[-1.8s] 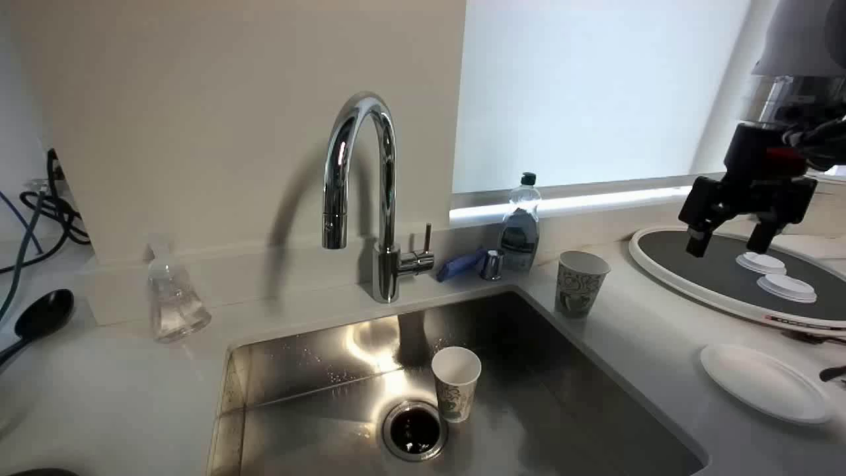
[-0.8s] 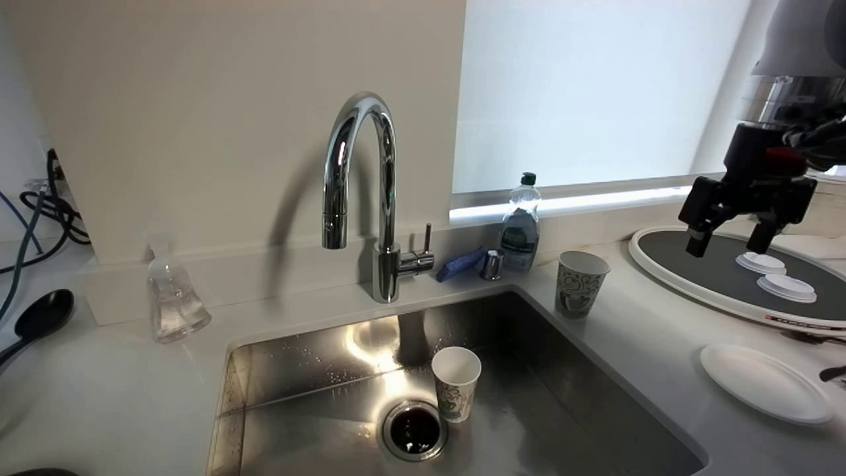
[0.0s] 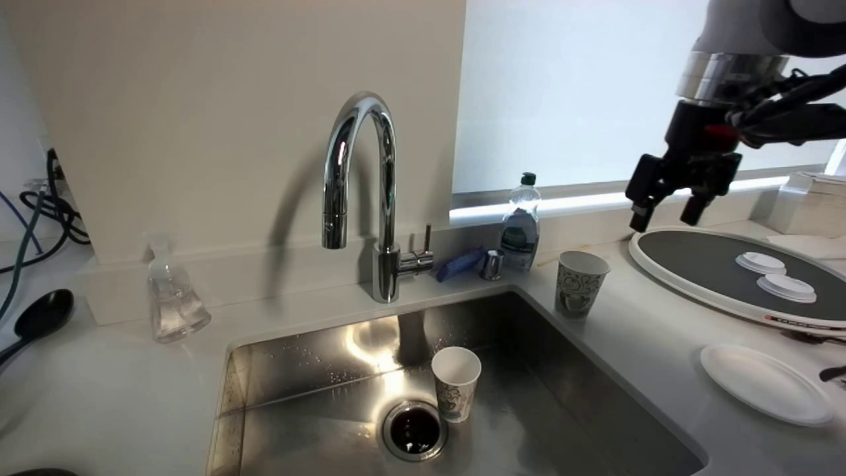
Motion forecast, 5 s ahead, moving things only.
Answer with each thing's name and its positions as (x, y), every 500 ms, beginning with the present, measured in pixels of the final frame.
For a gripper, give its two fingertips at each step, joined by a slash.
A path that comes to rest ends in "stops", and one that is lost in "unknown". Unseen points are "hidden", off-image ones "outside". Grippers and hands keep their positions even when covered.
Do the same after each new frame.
gripper: (686, 223)/(639, 230) (578, 224)/(541, 235) (565, 224)/(530, 235) (563, 235)/(526, 247) (541, 254)/(494, 265) (527, 272)/(477, 282) (526, 275)/(476, 285) (509, 306)/(458, 316) (503, 335)/(453, 345) (505, 342)/(455, 351) (513, 358)/(464, 368)

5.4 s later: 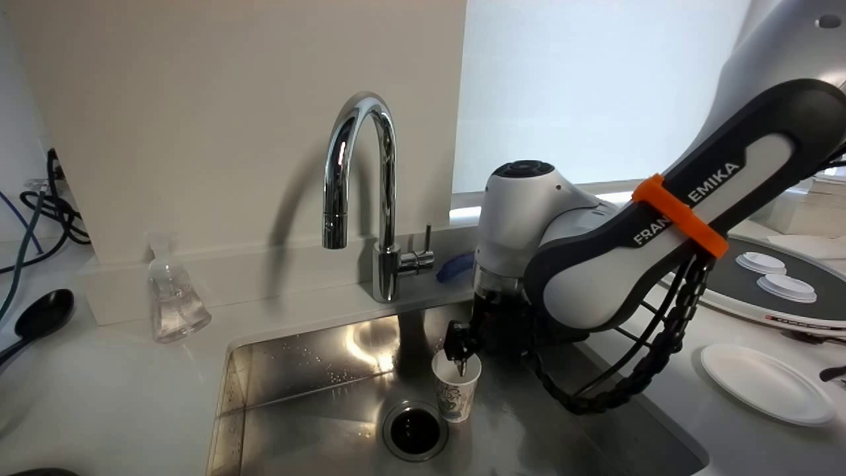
patterned paper cup: (456, 383) (456, 383) (456, 383) (458, 383) (461, 384) (460, 384) (459, 385) (456, 380) (458, 361) (467, 329) (497, 286)
gripper: (511, 362)/(463, 371) (509, 359)/(462, 367) (509, 357)/(463, 363) (498, 364)/(476, 367) (484, 365)/(482, 366) (486, 366)/(479, 367) (488, 373)/(476, 374) (478, 367)/(476, 368) (473, 349)/(472, 349) (489, 312)/(487, 312) (522, 268)/(520, 268)

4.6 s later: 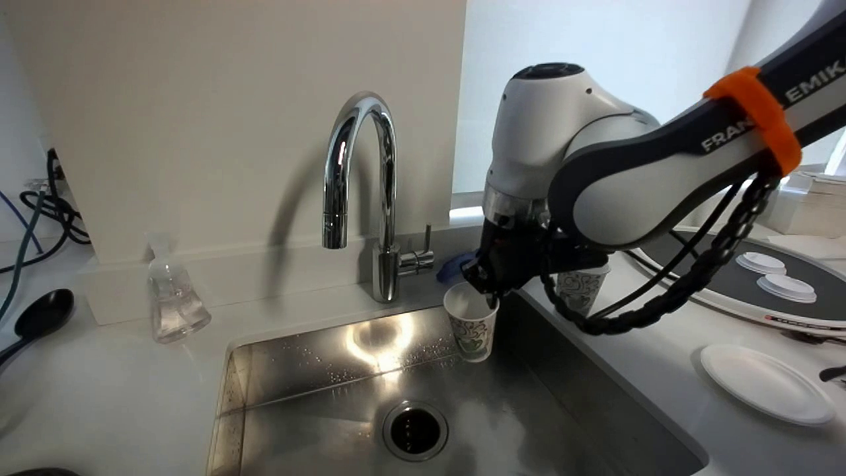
patterned paper cup: (472, 320) (503, 278) (530, 244) (563, 214) (598, 195) (632, 197) (641, 205) (645, 212) (650, 222) (656, 235) (658, 244)
gripper: (494, 303)/(492, 304) (529, 259)/(527, 259) (555, 221)/(553, 221) (593, 197)/(591, 197) (626, 177)/(624, 177) (670, 178)/(668, 179) (671, 180)/(669, 180) (673, 193)/(670, 194) (679, 200)/(677, 200) (684, 212)/(682, 213) (683, 222)/(681, 222)

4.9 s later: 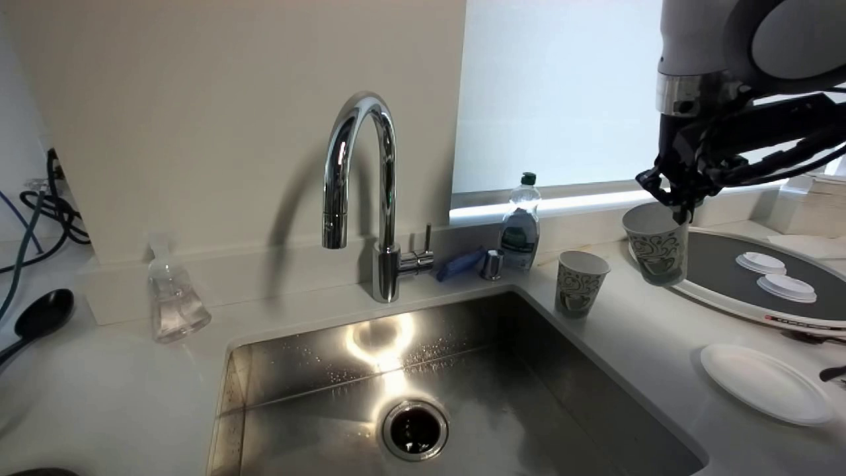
patterned paper cup: (658, 243) (657, 247) (656, 250) (651, 250) (645, 246) (639, 241) (634, 238) (631, 235) (632, 232) (633, 228) (633, 225)
gripper: (684, 219)/(682, 220) (680, 228)/(678, 229) (682, 227)/(679, 228) (671, 224)/(669, 225) (667, 218)/(665, 219) (655, 215)/(653, 216) (648, 211)/(646, 212) (645, 209)/(643, 210) (645, 205)/(644, 206) (643, 203)/(642, 204) (644, 197)/(643, 199)

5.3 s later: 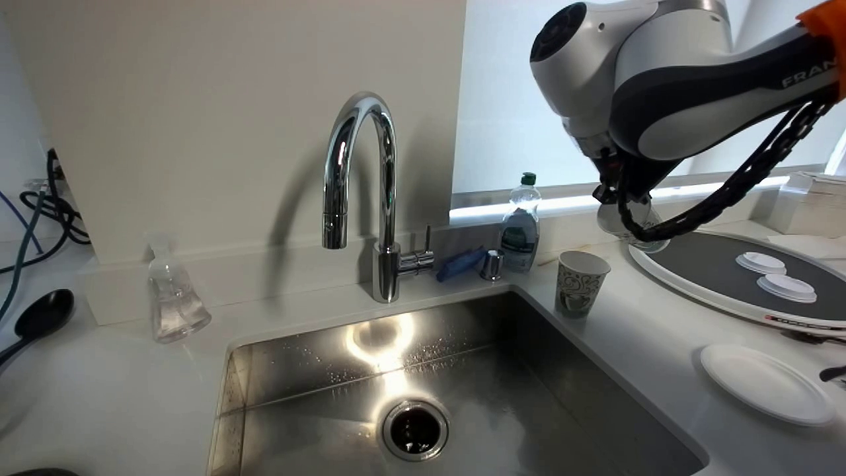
gripper: (644, 196)/(643, 197) (646, 196)/(645, 197) (643, 196)/(641, 197) (648, 191)/(647, 192) (643, 196)/(641, 197) (637, 194)/(636, 196) (634, 192)/(632, 194) (631, 190)/(630, 191) (625, 190)/(624, 192) stops

